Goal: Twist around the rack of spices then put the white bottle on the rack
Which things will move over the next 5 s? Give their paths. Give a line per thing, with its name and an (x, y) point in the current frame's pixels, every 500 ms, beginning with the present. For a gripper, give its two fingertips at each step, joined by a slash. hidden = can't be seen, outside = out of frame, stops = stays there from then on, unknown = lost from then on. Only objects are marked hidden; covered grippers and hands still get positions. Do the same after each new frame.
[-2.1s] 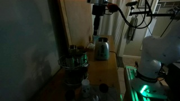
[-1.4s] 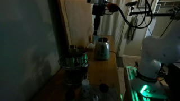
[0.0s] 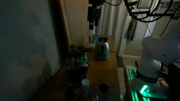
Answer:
gripper: (96, 26)/(91, 30) (94, 34)/(83, 39) (88, 37)/(75, 40) (85, 41)/(71, 44) (81, 44)/(66, 46) (78, 46)/(68, 47) (76, 47)/(68, 47) (75, 47)/(69, 47) (74, 47)/(70, 47) (73, 47)/(69, 48) (72, 47)/(69, 48)

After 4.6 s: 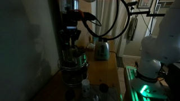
metal spice rack: (74, 68) (74, 68) (74, 68) (73, 67) (72, 67) (72, 66) (71, 67) (70, 67) stops
gripper: (73, 47)/(69, 48) (72, 47)/(69, 48) (72, 47)/(70, 48) (71, 47)/(70, 49) (69, 47)/(69, 49) (69, 47)/(69, 49) (67, 47)/(69, 49) (65, 47)/(68, 49) (64, 47)/(67, 49) (62, 47)/(66, 49) (60, 45)/(68, 50)

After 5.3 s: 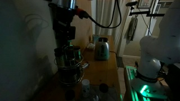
white bottle: (85, 88) (85, 88) (85, 88) (85, 88) (85, 88) (85, 88) (85, 88) (85, 88) (85, 88) (83, 76) (77, 61)
gripper: (58, 39)/(67, 45) (72, 36)/(79, 43) (84, 49)/(91, 59) (85, 50)/(91, 60) (88, 62)/(95, 74) (86, 75)/(91, 88) (86, 76)/(90, 89) (84, 79)/(86, 89) (85, 82)/(86, 88) (84, 74)/(85, 80) (77, 54)/(77, 57)

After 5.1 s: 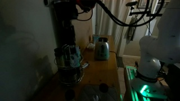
white bottle: (75, 57) (68, 51) (69, 54) (68, 56) (67, 57) (68, 57) (68, 58) (69, 58) (70, 60) stops
gripper: (74, 50)/(74, 53) (68, 45)/(67, 47) (69, 49)/(67, 52) (68, 49)/(67, 53) (67, 51)/(65, 55) (67, 50)/(66, 54) (69, 54)/(67, 58) (69, 53)/(65, 60) (68, 50)/(63, 59) (68, 49)/(62, 56) (70, 34)/(64, 40)

